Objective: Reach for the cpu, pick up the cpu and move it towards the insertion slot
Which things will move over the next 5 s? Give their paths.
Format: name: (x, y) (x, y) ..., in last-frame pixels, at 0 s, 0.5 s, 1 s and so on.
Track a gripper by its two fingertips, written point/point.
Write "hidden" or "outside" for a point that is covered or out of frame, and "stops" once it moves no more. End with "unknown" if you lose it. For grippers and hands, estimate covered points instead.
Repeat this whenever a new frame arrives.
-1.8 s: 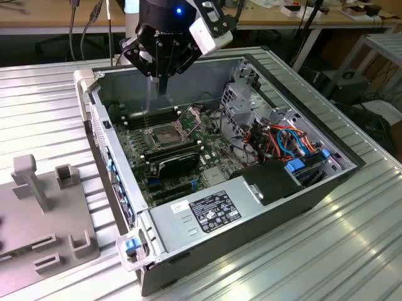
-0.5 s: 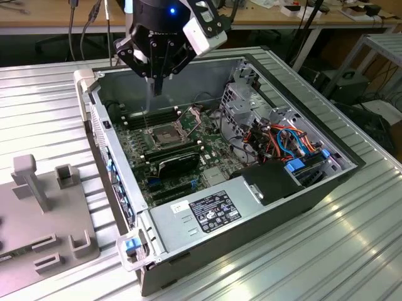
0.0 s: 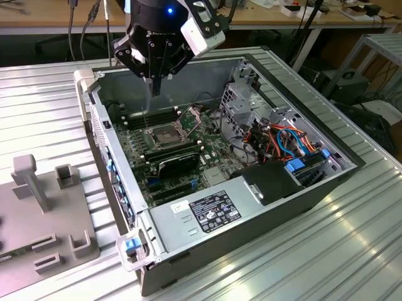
gripper: (156, 97)/(155, 97) (154, 97)/(154, 97) (152, 98)/(151, 98) (150, 98)/(150, 98) (147, 98)/(146, 98) (144, 99)/(143, 99) (141, 99)/(141, 99) (140, 99)/(139, 99) (138, 100)/(137, 100) (136, 100)/(135, 100) (134, 100)/(133, 100)

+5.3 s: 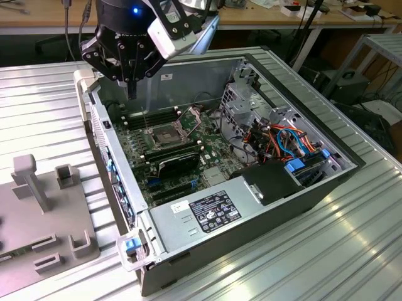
gripper: (133, 101)/(132, 101) (131, 101)/(131, 101) (129, 101)/(129, 101) (128, 101)/(128, 101) (127, 102)/(126, 102) (125, 102)/(125, 102) (123, 102)/(123, 102) (121, 103)/(120, 103) (119, 103)/(118, 103) (116, 103)/(116, 103) (114, 104)/(113, 104)

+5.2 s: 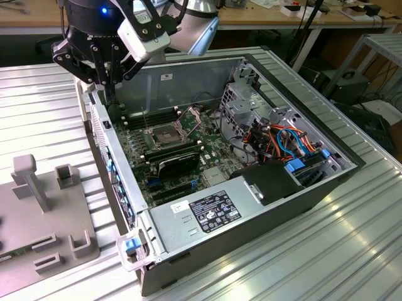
gripper: (112, 104)/(112, 104) (111, 104)/(110, 104) (109, 104)/(108, 104) (103, 105)/(102, 105) (93, 107)/(92, 107) (87, 108)/(87, 108) (80, 109)/(80, 109) (75, 110)/(75, 110) (68, 112)/(67, 112) (54, 114)/(53, 114) (39, 117)/(38, 117)

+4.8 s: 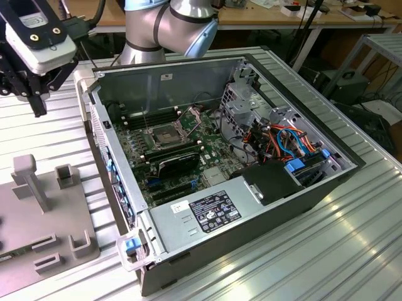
gripper: (45, 116)/(45, 116) (30, 119)/(29, 119) (13, 123)/(12, 123) outside outside outside outside outside stops

